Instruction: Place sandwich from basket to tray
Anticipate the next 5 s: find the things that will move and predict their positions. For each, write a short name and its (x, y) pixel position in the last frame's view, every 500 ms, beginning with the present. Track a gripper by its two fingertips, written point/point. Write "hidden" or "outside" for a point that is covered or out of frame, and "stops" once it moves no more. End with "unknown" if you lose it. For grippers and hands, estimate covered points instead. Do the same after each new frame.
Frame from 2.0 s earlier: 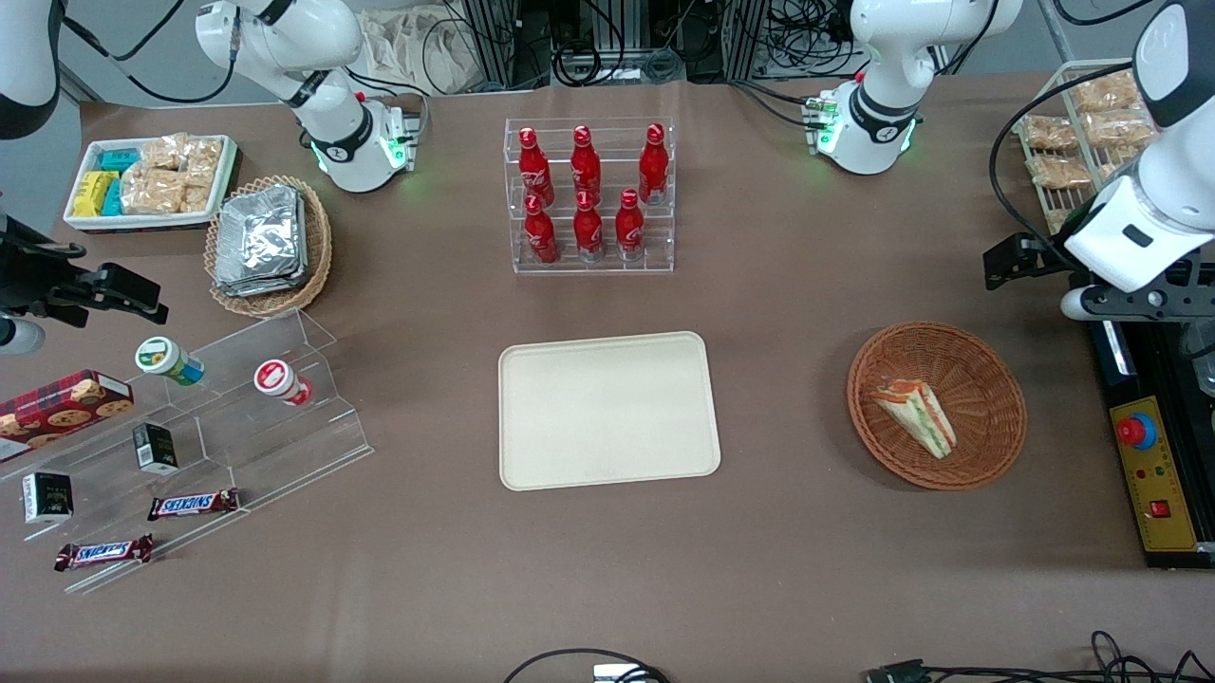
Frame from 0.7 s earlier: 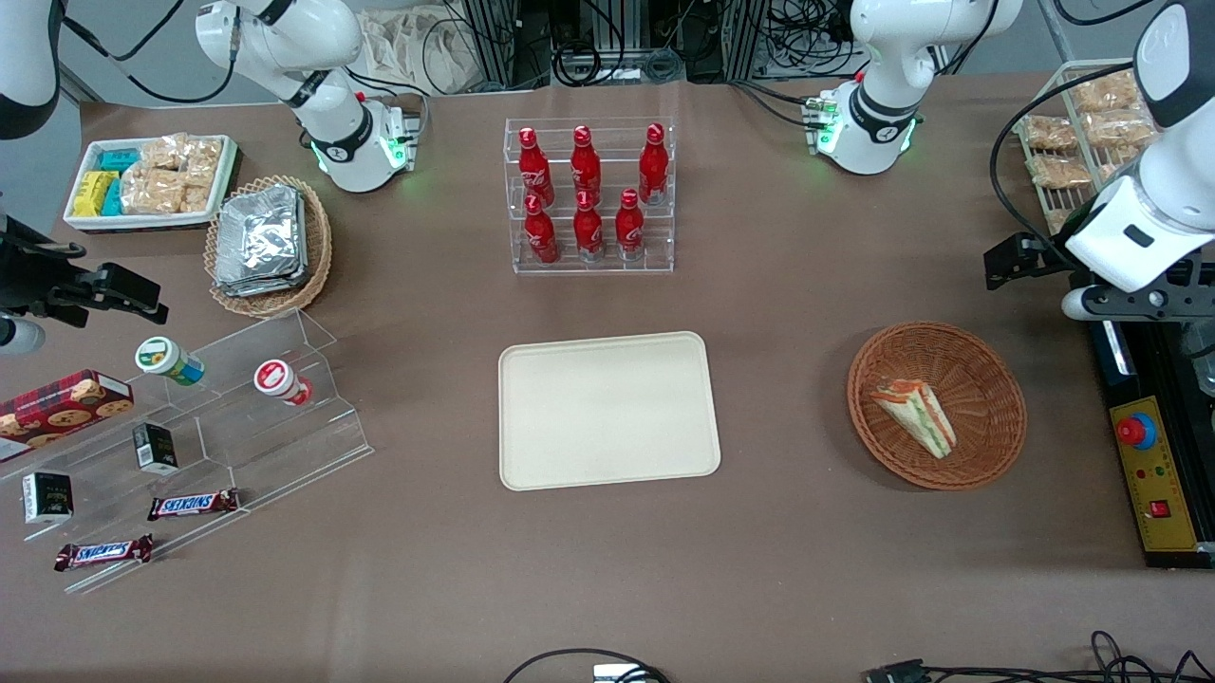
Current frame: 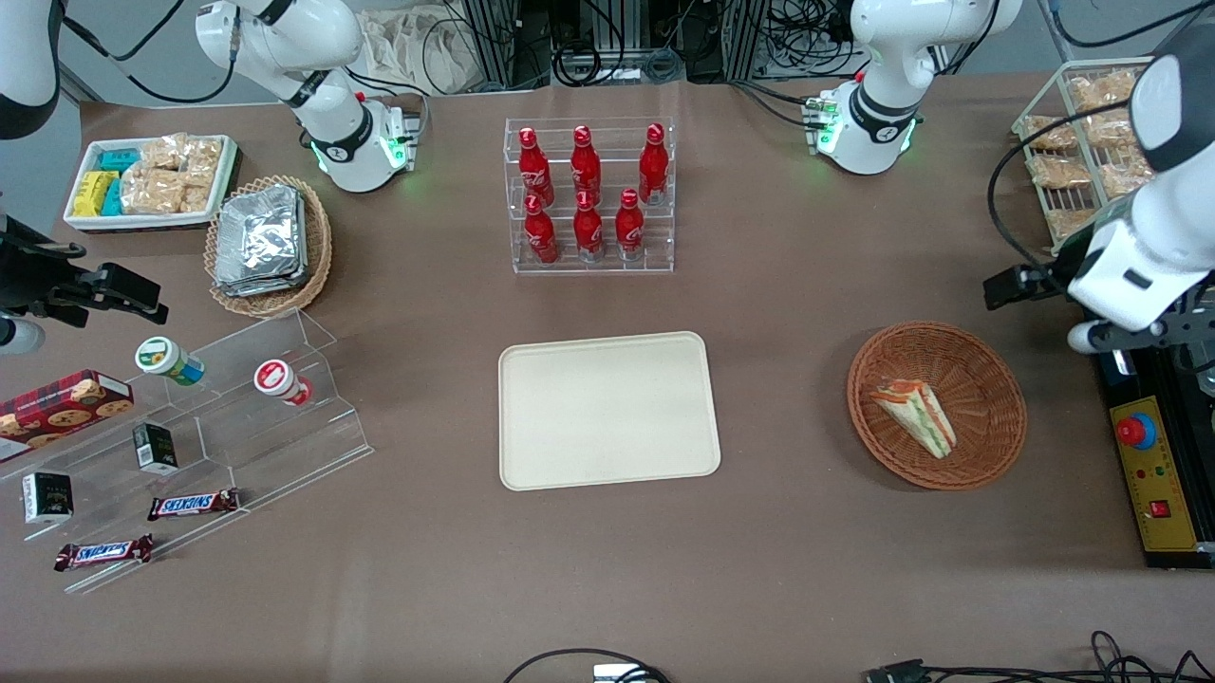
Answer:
wrapped triangular sandwich: (917, 414) (917, 414) (917, 414) (917, 414) (917, 414) (917, 413) (917, 409) (903, 379) (806, 346) (721, 349) (691, 379)
gripper: (990, 304)/(1061, 295) (959, 364)/(1018, 341) (930, 412)/(978, 385) (911, 425)/(954, 397) (898, 425)/(937, 397) (894, 422)/(927, 397) (905, 416)/(919, 406) (891, 383)/(908, 377) (802, 354)/(813, 353) (691, 351)/(702, 352) (679, 379)/(689, 380)

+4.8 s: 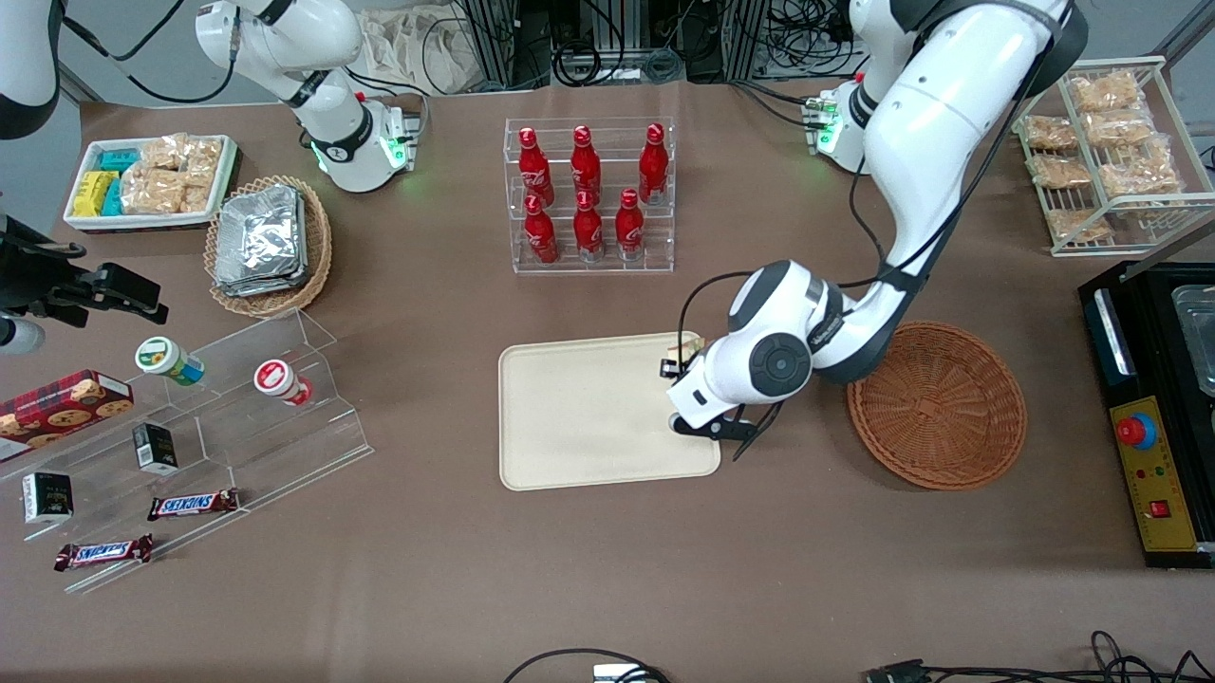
wrapped triangular sandwich: (691, 376) (691, 385) hidden (691, 400) stops
gripper: (679, 374)/(689, 375) (677, 386)/(687, 387) (683, 392)/(693, 393) (671, 393)/(701, 397) (664, 416)/(716, 423) (798, 367)/(865, 367) (979, 280)/(1064, 279) (989, 277)/(1070, 276) (985, 273)/(1065, 272) (993, 264)/(1071, 262) (996, 265)/(1075, 264)

